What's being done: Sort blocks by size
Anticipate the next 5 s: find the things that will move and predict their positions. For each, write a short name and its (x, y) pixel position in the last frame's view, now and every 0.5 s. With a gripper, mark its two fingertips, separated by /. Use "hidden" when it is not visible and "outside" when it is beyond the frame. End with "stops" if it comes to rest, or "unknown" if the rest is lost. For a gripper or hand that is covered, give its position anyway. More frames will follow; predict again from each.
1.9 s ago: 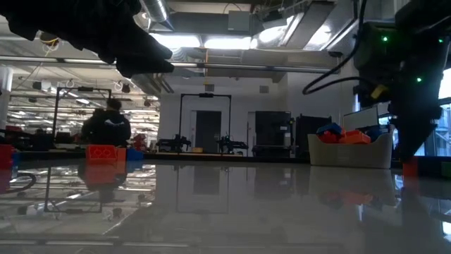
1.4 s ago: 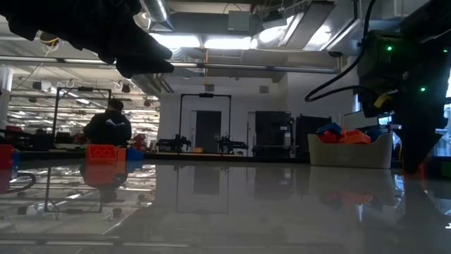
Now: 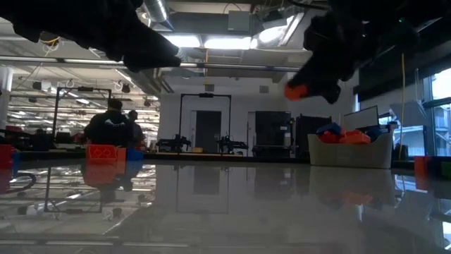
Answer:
small orange block: (296, 91) (269, 61) (266, 41) (264, 28) (264, 25) (242, 18) (198, 4) hidden hidden hidden hidden
robot's left gripper: (181, 61)/(178, 52) (227, 47)/(230, 49) (255, 32)/(263, 35) (260, 21)/(267, 24) (264, 20)/(268, 22) (262, 10)/(265, 11) outside (65, 45)/(56, 36) outside outside (84, 4)/outside
robot's right gripper: (290, 88)/(290, 97) (262, 54)/(262, 70) (256, 27)/(254, 45) (256, 17)/(253, 35) (256, 11)/(253, 30) outside/(254, 30) (282, 5)/(267, 41) (278, 39)/(269, 68) (280, 52)/(273, 79) (281, 53)/(273, 80) (306, 80)/(303, 100)

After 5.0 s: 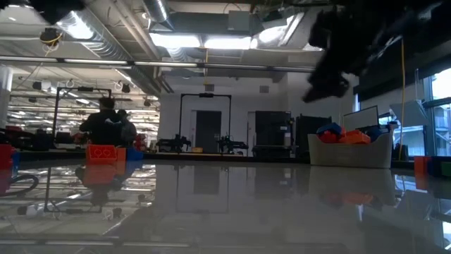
small orange block: (421, 167) (421, 167) (421, 167) (421, 167) (421, 167) (420, 166) (417, 165) (414, 165) (373, 156) (307, 111) (269, 74)
robot's left gripper: (84, 4)/outside (165, 43)/(161, 34) (193, 79)/(193, 76) (195, 82)/(196, 80) (194, 82)/(196, 80) (194, 83)/(195, 80) (194, 83)/(195, 80) (194, 82)/(195, 80) (199, 75)/(199, 73) (200, 73)/(200, 72) (215, 46)/(217, 43)
robot's right gripper: (306, 80)/(303, 100) (381, 129)/(384, 133) (396, 135)/(408, 131) (404, 151)/(421, 145) (422, 164)/(435, 156) (410, 170)/(422, 163) (410, 172)/(422, 167) (410, 170)/(416, 166) (371, 163)/(376, 164) (291, 116)/(295, 126) (254, 43)/(253, 61)

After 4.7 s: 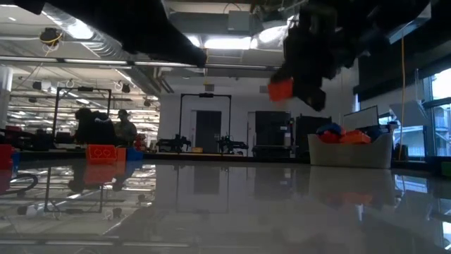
small orange block: (280, 89) (261, 63) (241, 38) (236, 29) (235, 31) (231, 22) (168, 14) (70, 58) hidden hidden hidden
robot's left gripper: (206, 62)/(207, 60) (217, 41)/(219, 39) (221, 38)/(224, 36) (237, 32)/(241, 31) (239, 33)/(241, 34) (234, 23)/(236, 23) (183, 8)/(180, 5) (42, 83)/(32, 77) outside outside outside
robot's right gripper: (273, 84)/(275, 97) (242, 29)/(240, 48) (231, 24)/(229, 44) (227, 16)/(224, 37) (227, 17)/(224, 39) outside/(225, 34) outside/(235, 31) (242, 76)/(245, 97) (244, 86)/(248, 105) (245, 88)/(249, 106) (246, 90)/(250, 108)

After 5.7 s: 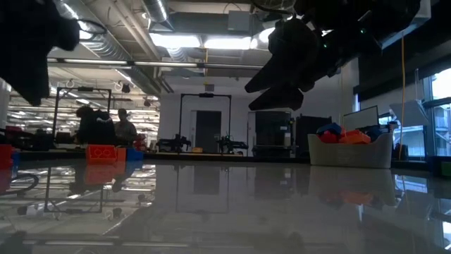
red block: (4, 157) (4, 157) (4, 157) (4, 157) (4, 157) (4, 158) (3, 158) (7, 148) (26, 110) hidden hidden
robot's left gripper: (39, 104)/(46, 96) (29, 122)/(27, 117) (39, 123)/(40, 116) (13, 136)/(16, 136) outside (1, 159)/(2, 160) (2, 159)/outside (6, 157)/(3, 157) (39, 98)/(37, 91) outside outside
robot's right gripper: (246, 91)/(250, 108) (246, 91)/(250, 109) (247, 94)/(251, 111) (247, 94)/(252, 111) (248, 95)/(252, 112) (247, 96)/(252, 112) (247, 96)/(252, 112) (247, 96)/(252, 112) (251, 101)/(255, 116) (257, 110)/(260, 123) (257, 110)/(261, 123)

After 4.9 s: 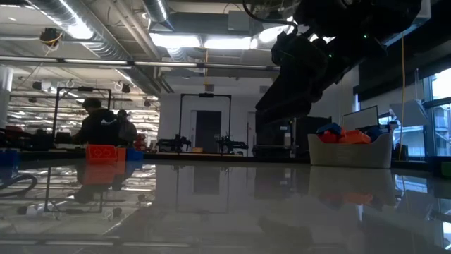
robot's left gripper: outside outside outside outside (16, 81)/(14, 68) (31, 112)/(31, 111) (22, 135)/(17, 136) (18, 147)/(10, 153) (10, 156)/outside (33, 163)/(24, 168) (5, 142)/(3, 148)

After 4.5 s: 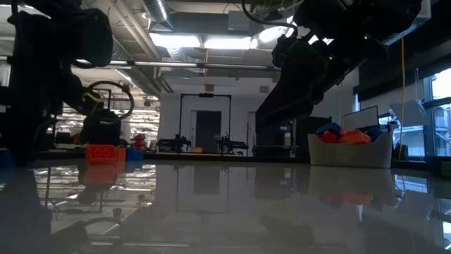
blue block: (5, 159) (8, 159) (10, 160) (12, 160) (13, 160) (26, 154) (51, 138) hidden hidden hidden hidden
robot's left gripper: (32, 161)/(23, 167) (3, 143)/(1, 149) (10, 161)/(7, 165) (49, 154)/(46, 152) (3, 146)/outside (32, 160)/(29, 157) (57, 145)/(52, 139) (64, 85)/(34, 59) outside outside outside

